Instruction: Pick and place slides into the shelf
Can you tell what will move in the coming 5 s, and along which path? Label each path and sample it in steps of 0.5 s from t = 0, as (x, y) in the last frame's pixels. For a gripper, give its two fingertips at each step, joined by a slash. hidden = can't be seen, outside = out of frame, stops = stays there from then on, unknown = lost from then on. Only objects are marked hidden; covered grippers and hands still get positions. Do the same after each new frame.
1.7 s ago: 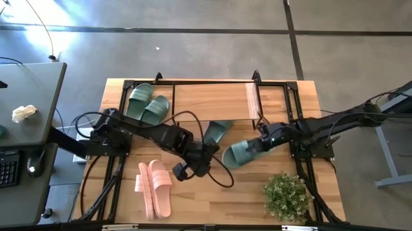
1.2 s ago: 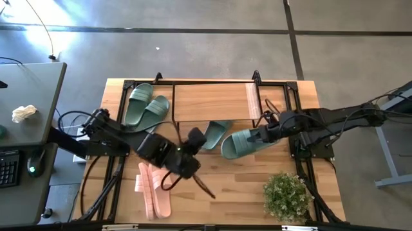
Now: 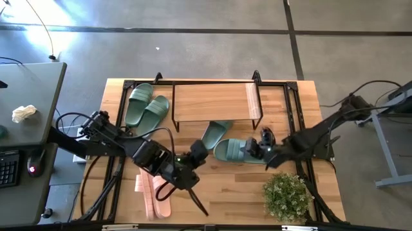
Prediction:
green slide sandal: (243, 151) (232, 151) (229, 169) (230, 179) (229, 181) (227, 183) (225, 182) (226, 182) (227, 181) (228, 180) (233, 182)
robot's left gripper: (205, 162)/(205, 162) (205, 169)/(205, 169) (204, 172)/(204, 172) (201, 177)/(201, 177) (182, 189)/(182, 189) (174, 201)/(174, 201) (191, 203)/(191, 203) (200, 200)/(200, 200) (201, 202)/(201, 202) (203, 193)/(203, 193) (208, 182)/(208, 182)
robot's right gripper: (241, 150)/(241, 150) (232, 148)/(232, 148) (224, 166)/(224, 166) (225, 177)/(225, 177) (224, 180)/(226, 180) (224, 179)/(227, 180) (238, 171)/(241, 169) (246, 162)/(246, 162) (247, 162)/(247, 162) (247, 169)/(247, 169) (252, 182)/(252, 182)

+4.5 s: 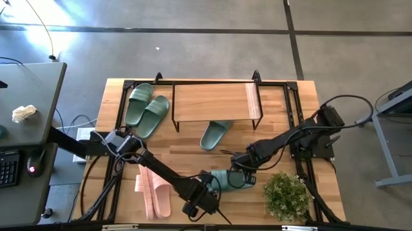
green slide sandal: (228, 180) (233, 182) (239, 183) (242, 184) (243, 184) (244, 183) (243, 181) (242, 180) stops
robot's left gripper: (203, 193)/(203, 193) (208, 182)/(208, 182) (218, 175)/(218, 176) (224, 170)/(224, 170) (214, 174)/(214, 174) (224, 177)/(224, 177) (227, 166)/(227, 166) (229, 164)/(229, 164) (229, 162)/(229, 162) (223, 162)/(223, 162) (220, 161)/(220, 161)
robot's right gripper: (247, 169)/(247, 169) (252, 182)/(252, 182) (249, 189)/(249, 189) (245, 188)/(245, 188) (244, 186)/(244, 186) (245, 185)/(245, 185) (246, 183)/(246, 183) (245, 182)/(245, 182) (244, 180)/(244, 180) (247, 185)/(247, 185) (256, 205)/(255, 204)

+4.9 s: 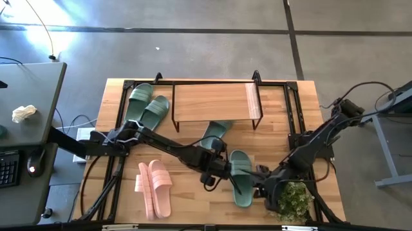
green slide sandal: (241, 178) (241, 178) (241, 178) (242, 177) (242, 175) (243, 170) (244, 165) (245, 160) (245, 152) (245, 144) (244, 133)
robot's left gripper: (221, 162)/(221, 162) (216, 158)/(216, 158) (213, 157)/(213, 157) (202, 145)/(202, 145) (201, 140)/(201, 140) (201, 139)/(201, 139) (200, 138)/(200, 139) (203, 139)/(203, 139) stops
robot's right gripper: (255, 199)/(255, 199) (253, 209)/(251, 204) (250, 212)/(249, 212) (248, 216)/(248, 216) (243, 208)/(243, 208) (239, 196)/(239, 196) (242, 192)/(242, 192) (247, 187)/(247, 187) (246, 180)/(246, 180) (244, 169)/(244, 169) (243, 157)/(243, 157)

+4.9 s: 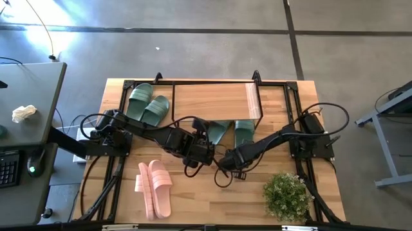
green slide sandal: (244, 135) (243, 125) (243, 118) stops
robot's left gripper: (205, 139)/(205, 140) (204, 139)/(204, 139) (204, 140)/(204, 140) (204, 140)/(204, 140) (190, 159)/(190, 159) (197, 180)/(197, 180) (201, 182)/(201, 182) (197, 153)/(197, 153) (199, 146)/(199, 146) (205, 149)/(205, 149) (212, 145)/(212, 145)
robot's right gripper: (243, 160)/(243, 160) (242, 148)/(242, 148) (245, 141)/(245, 141) (246, 142)/(246, 142) (249, 148)/(249, 148) (255, 153)/(255, 153) (261, 157)/(261, 157) (260, 168)/(260, 168) (260, 168)/(260, 168) (257, 167)/(257, 167) (254, 163)/(254, 163)

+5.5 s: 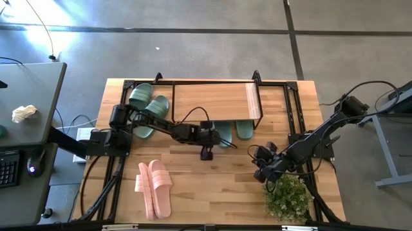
robot's left gripper: (215, 141)/(215, 141) (216, 138)/(216, 138) (215, 134)/(215, 134) (215, 130)/(215, 130) (215, 140)/(215, 140) (215, 143)/(215, 143) (209, 142)/(209, 142) (208, 145)/(208, 145) (210, 150)/(210, 150) (210, 147)/(210, 147) (204, 147)/(204, 147)
robot's right gripper: (252, 162)/(252, 162) (240, 157)/(240, 157) (227, 158)/(227, 158) (226, 145)/(226, 145) (226, 141)/(226, 141) (226, 142)/(226, 142) (225, 142)/(225, 142) (224, 148)/(224, 148) (224, 156)/(224, 156) (237, 144)/(237, 144) (245, 151)/(245, 151)

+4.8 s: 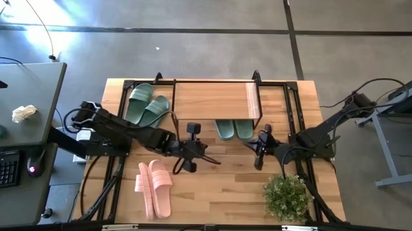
robot's left gripper: (208, 146)/(208, 146) (203, 147)/(203, 147) (202, 146)/(202, 146) (201, 146)/(201, 146) (201, 146)/(201, 146) (200, 146)/(200, 146) (188, 178)/(188, 178) (162, 175)/(162, 175) (166, 185)/(166, 185) (166, 190)/(164, 195) (164, 179)/(159, 190)
robot's right gripper: (243, 143)/(243, 143) (247, 151)/(247, 151) (245, 147)/(245, 147) (243, 142)/(243, 142) (242, 139)/(242, 139) (242, 141)/(242, 141) (229, 158)/(229, 158) (228, 156)/(228, 156) stops

